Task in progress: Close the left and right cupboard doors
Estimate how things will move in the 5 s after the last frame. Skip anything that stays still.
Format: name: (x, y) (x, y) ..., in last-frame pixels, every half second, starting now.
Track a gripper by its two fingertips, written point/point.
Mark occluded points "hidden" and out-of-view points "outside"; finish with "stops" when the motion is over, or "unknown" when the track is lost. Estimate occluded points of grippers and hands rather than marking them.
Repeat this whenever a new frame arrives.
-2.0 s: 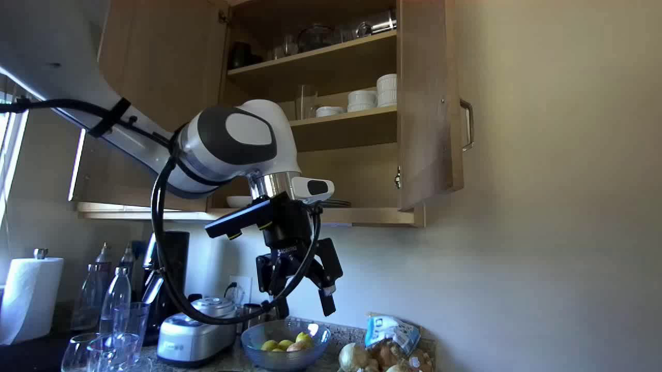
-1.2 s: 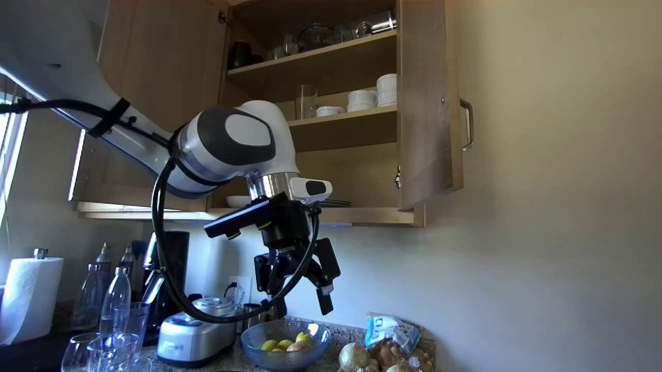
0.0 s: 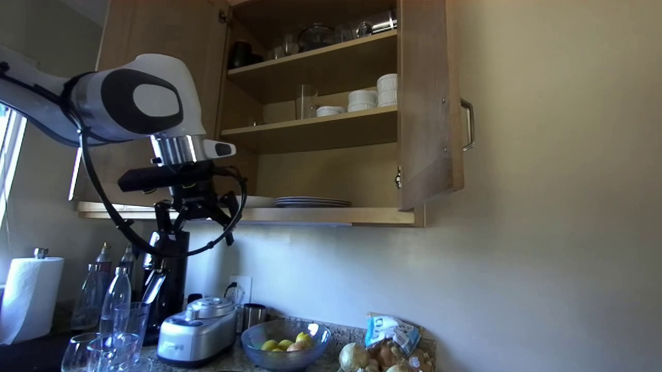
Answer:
gripper: (230, 244)/(187, 250) (217, 241)/(173, 247) (209, 224)/(167, 231) (188, 195)/(149, 203) (157, 182)/(118, 186) (146, 178)/(107, 177) (126, 184)/(84, 181) (104, 183)/(60, 175) (98, 171)/(55, 164) (108, 170)/(67, 168) (124, 170)/(86, 169)

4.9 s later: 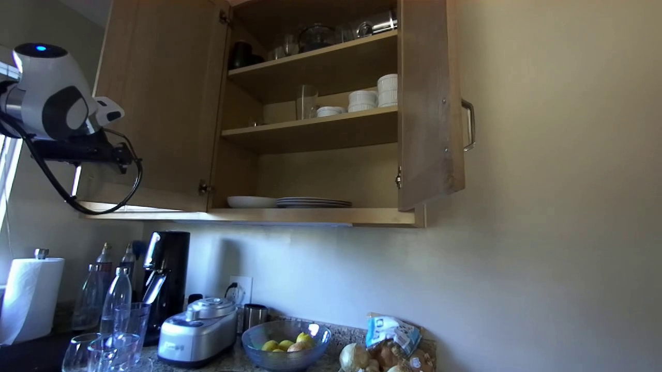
wooden cupboard door with metal handle: (159, 104) (168, 104) (194, 105) (223, 107) (248, 107) (250, 107) (253, 107) (255, 107) (258, 107) stops
gripper: (123, 170)/(85, 169) (136, 167)/(99, 168) (178, 159)/(145, 163) (239, 163)/(212, 172) (269, 174)/(246, 184) (275, 185)/(251, 198) (270, 203)/(245, 213) (270, 202)/(245, 213) (271, 202)/(246, 213) (286, 201)/(261, 213) (305, 177)/(279, 190)

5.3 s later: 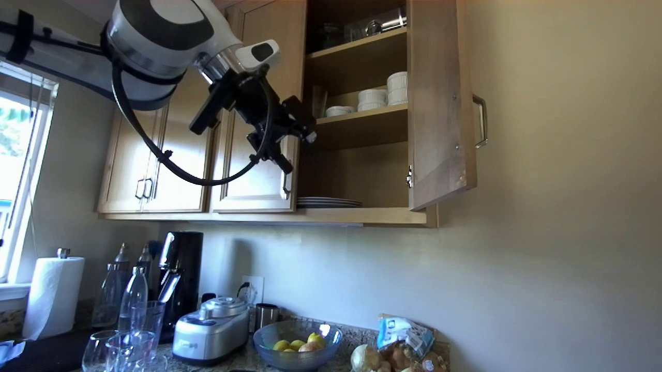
wooden cupboard door with metal handle: (441, 101) (441, 101) (441, 101) (441, 101) (441, 101) (441, 101) (441, 101) (441, 101) (440, 101) (435, 101) (426, 101)
gripper: (318, 155)/(291, 171) (351, 122)/(322, 148) (374, 97)/(341, 131) (382, 93)/(347, 128) (447, 67)/(396, 112) (486, 72)/(425, 114) (515, 68)/(447, 108) (496, 83)/(430, 114) (473, 95)/(413, 119) (472, 96)/(412, 119) (459, 103)/(401, 124)

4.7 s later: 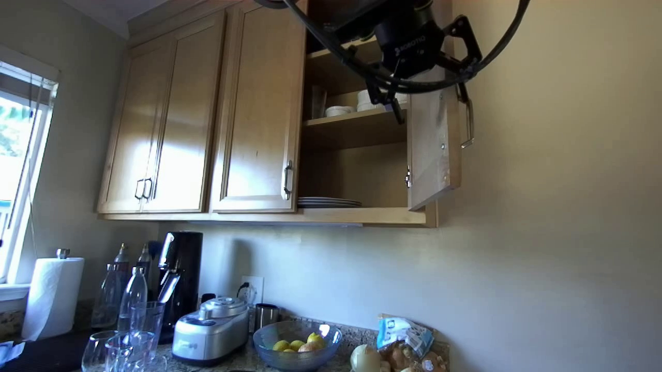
wooden cupboard door with metal handle: (432, 101) (423, 101) (394, 102) (364, 103) (350, 104) (351, 104) (351, 104) (352, 105) stops
gripper: (465, 100)/(407, 122) (447, 104)/(390, 124) (354, 125)/(306, 137) (285, 140)/(243, 147) (292, 135)/(251, 144) (311, 154)/(270, 167) (312, 190)/(273, 201) (318, 187)/(291, 196) (320, 192)/(311, 194) (320, 190)/(318, 190) (327, 187)/(323, 188)

